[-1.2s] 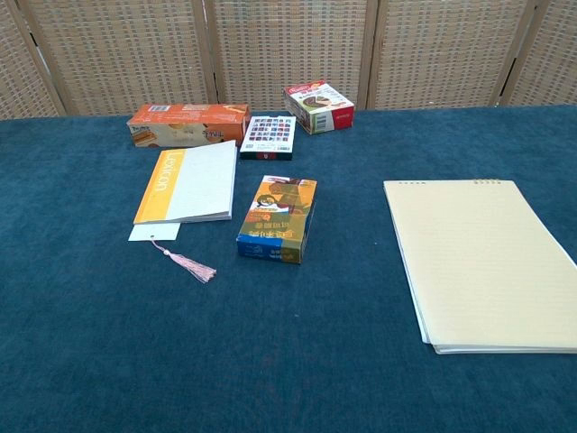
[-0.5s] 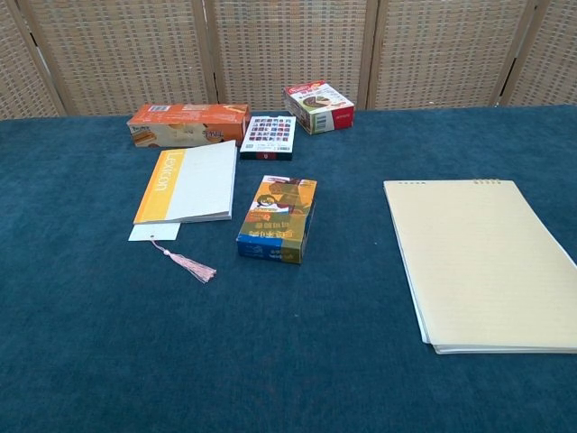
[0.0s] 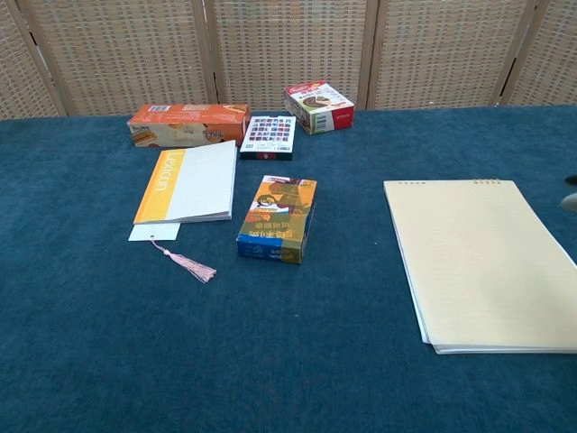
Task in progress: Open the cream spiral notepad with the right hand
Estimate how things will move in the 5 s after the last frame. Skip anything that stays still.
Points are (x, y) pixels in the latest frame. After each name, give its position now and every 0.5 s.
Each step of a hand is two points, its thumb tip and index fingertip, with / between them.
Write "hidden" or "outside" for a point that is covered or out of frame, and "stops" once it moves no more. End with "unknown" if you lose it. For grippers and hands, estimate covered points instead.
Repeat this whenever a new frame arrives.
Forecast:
cream spiral notepad: (490, 266) (490, 266) (490, 266) (490, 266) (490, 266) (489, 259) (487, 252) (482, 240) (475, 219) (473, 209) (472, 207)
five-fingered robot hand: (575, 293)/(561, 203) (568, 363)/(476, 276) (536, 346)/(454, 269) (531, 351)/(450, 277) (528, 354)/(447, 281) (522, 336)/(449, 271) (517, 325)/(447, 265) (507, 307)/(444, 248) (502, 268)/(450, 212) (502, 240)/(457, 187) (488, 227)/(445, 180)

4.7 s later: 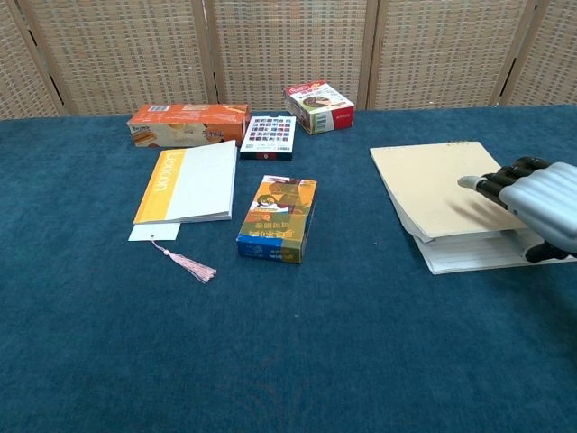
cream spiral notepad: (473, 207) (471, 207) (468, 207) (471, 209) (481, 249) (485, 300) (492, 351) (499, 389) (491, 335) (473, 275) (451, 264)
five-fingered robot hand: (501, 233)/(458, 181) (482, 224)/(446, 182) (467, 217)/(446, 190) (474, 210)/(459, 185) (500, 229)/(477, 204) (537, 289)/(509, 263) (561, 331)/(530, 304) outside (575, 198)/(551, 171) (502, 131)/(479, 107) (427, 113)/(405, 97)

